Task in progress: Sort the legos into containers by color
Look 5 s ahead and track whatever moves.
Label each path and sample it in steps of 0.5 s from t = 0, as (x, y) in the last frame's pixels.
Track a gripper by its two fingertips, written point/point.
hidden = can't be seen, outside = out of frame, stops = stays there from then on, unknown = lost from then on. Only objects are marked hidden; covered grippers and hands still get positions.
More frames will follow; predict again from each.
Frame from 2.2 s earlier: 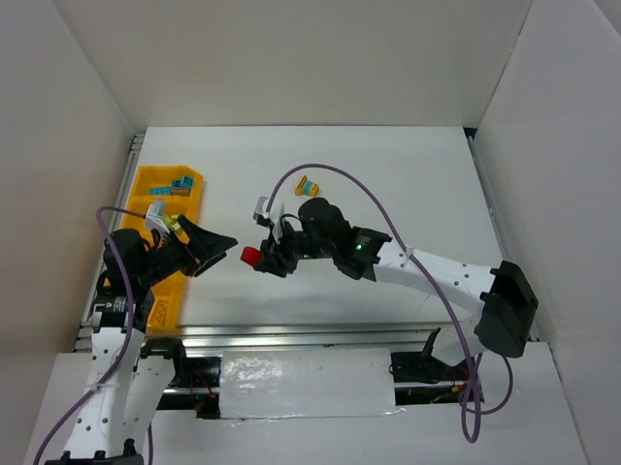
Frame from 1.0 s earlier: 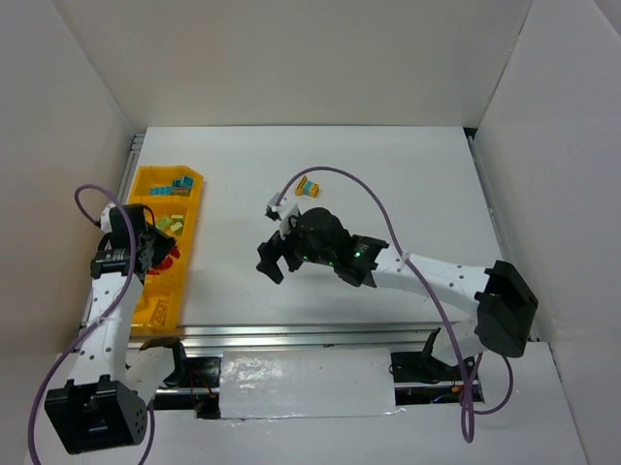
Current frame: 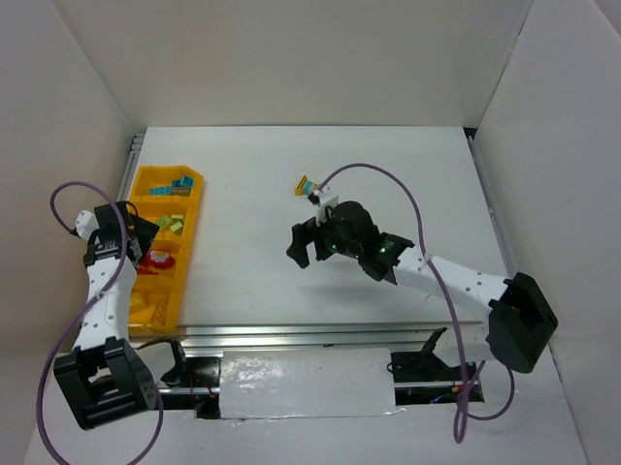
yellow lego with black stripes: (302, 185) (302, 185) (302, 185) (301, 185) (301, 186) (293, 183) (282, 192) (260, 228) (247, 248) (247, 247) (251, 243)
teal lego brick: (308, 187) hidden (308, 187) hidden hidden (299, 187) (289, 195) (269, 232) (257, 252) stops
small yellow lego with printed face: (314, 190) hidden (314, 190) hidden hidden hidden (295, 200) (276, 236) (265, 257) stops
robot's left gripper: (133, 262)/(149, 233) (171, 229)/(197, 216) (193, 238)/(218, 232) (199, 238)/(223, 233) (204, 239)/(227, 235) (208, 242)/(230, 236) (203, 241)/(226, 234) (221, 236)/(236, 226) (241, 251)/(254, 244) (246, 248)/(252, 245) (249, 244)/(254, 242)
robot's right gripper: (288, 250)/(314, 235) (298, 199)/(328, 199) (297, 191)/(320, 177) (304, 199)/(322, 180) (312, 197)/(317, 187) (305, 192)/(308, 184) (296, 203)/(301, 194) (265, 264)/(270, 252) (261, 262)/(267, 249) (262, 262)/(267, 249) (260, 267)/(276, 236)

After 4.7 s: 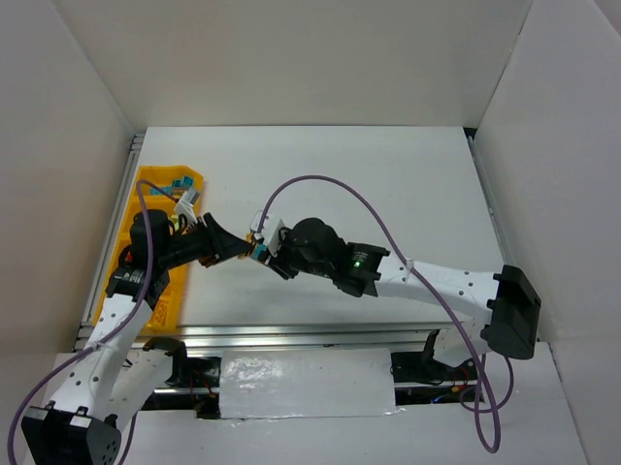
yellow lego with black stripes: (247, 246) (253, 241) (254, 241) (255, 243) (251, 236) (225, 213) hidden hidden (155, 298) hidden hidden
teal lego brick: (258, 251) (263, 249) (265, 250) (265, 253) (269, 257) (286, 255) (294, 251) (295, 250) (294, 246) (304, 239) (308, 239)
small yellow lego with printed face: (266, 256) (271, 253) (272, 255) (272, 258) (277, 263) (294, 261) (301, 258) (302, 258) (300, 254) (309, 247) (314, 246)
robot's left gripper: (247, 248)/(252, 245) (252, 240)/(256, 241) (253, 243)/(255, 248) (253, 243)/(255, 249) (253, 242)/(255, 247) (215, 215)/(222, 213) (140, 280)/(146, 267) (115, 302)/(122, 281) (125, 292)/(140, 259) (250, 237)/(265, 245) (256, 228)/(271, 249)
robot's right gripper: (262, 262)/(268, 249) (278, 246)/(293, 222) (275, 248)/(268, 233) (262, 256)/(256, 246) (260, 255)/(256, 250) (284, 255)/(282, 251) (290, 253)/(293, 248) (291, 254)/(293, 248) (289, 252)/(292, 248) (302, 233)/(307, 231) (306, 233)/(311, 236)

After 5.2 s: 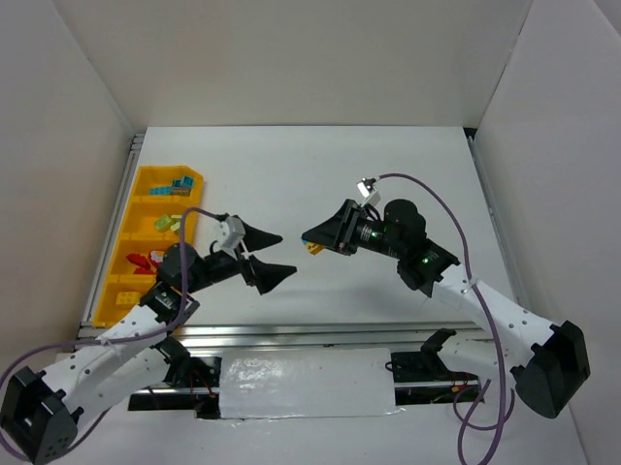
teal lego brick: (308, 240) (295, 250) (287, 256) (282, 252) (278, 250) (282, 247) (295, 257) (304, 270) (305, 271) (287, 242) hidden
small yellow lego with printed face: (314, 247) (303, 256) (295, 261) (290, 259) (285, 258) (288, 255) (302, 263) (313, 275) (313, 277) (313, 287) (316, 290)
robot's left gripper: (281, 238)/(295, 266) (293, 238)/(309, 272) (295, 245)/(305, 265) (287, 244)/(297, 263) (285, 244)/(295, 263) (279, 237)/(297, 269) (269, 229)/(288, 257) (297, 260)/(305, 285) (308, 270)/(310, 280) (290, 240)/(295, 249) (190, 180)/(200, 173)
robot's right gripper: (303, 235)/(308, 238) (288, 247)/(293, 250) (283, 251)/(288, 254) (284, 246)/(296, 249) (282, 254)/(288, 255) (278, 255)/(283, 255) (303, 255)/(305, 246) (310, 276)/(308, 264) (310, 279)/(307, 267) (312, 290)/(309, 278) (311, 290)/(312, 280)

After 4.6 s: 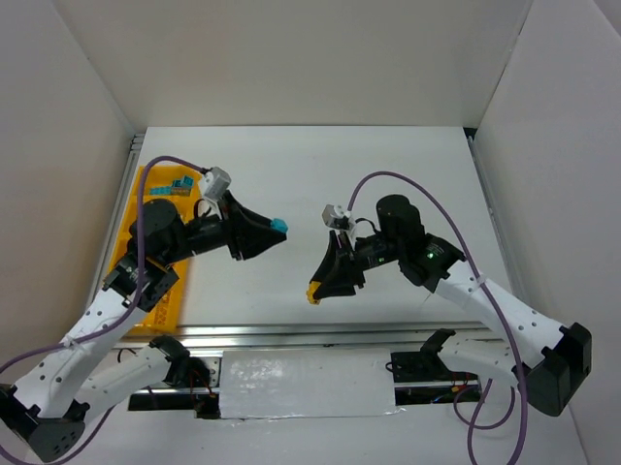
teal lego brick: (278, 227) hidden hidden hidden hidden hidden hidden (160, 184) stops
small yellow lego with printed face: (314, 293) (316, 290) (320, 293) (313, 273) (305, 254) (303, 249) (301, 243) (302, 243) (301, 249) (300, 251) hidden
robot's left gripper: (280, 225)/(286, 233) (170, 181)/(179, 171) (150, 170)/(158, 161) (144, 177)/(166, 156) (234, 199)/(260, 200) (247, 239)/(265, 252) (243, 240)/(258, 266) (281, 235)/(298, 269) (294, 239)/(309, 267) (299, 245)/(306, 259) (299, 237)/(306, 247)
robot's right gripper: (313, 294)/(310, 283) (314, 290)/(315, 280) (318, 294)/(319, 284) (310, 286)/(312, 278) (304, 244)/(309, 241) (282, 244)/(285, 245) (287, 239)/(292, 242) (303, 233)/(309, 236) (301, 241)/(306, 243) (299, 245)/(303, 248) (291, 247)/(302, 252)

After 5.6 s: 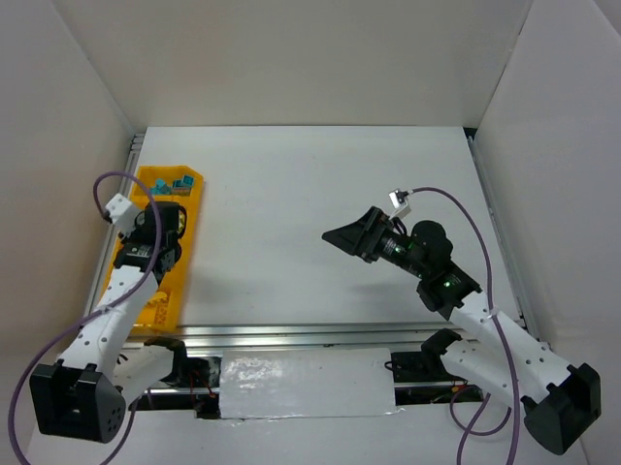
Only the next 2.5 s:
robot's left gripper: (150, 242)/(157, 234) (127, 291)/(130, 281) (124, 310)/(131, 276) (138, 242)/(166, 217) (120, 229)/(162, 224) (116, 283)/(155, 277)
robot's right gripper: (324, 233)/(337, 240) (320, 246)/(335, 252) (319, 253)/(335, 258) (350, 225)/(376, 225) (456, 244)/(487, 244) (530, 309)/(556, 303)

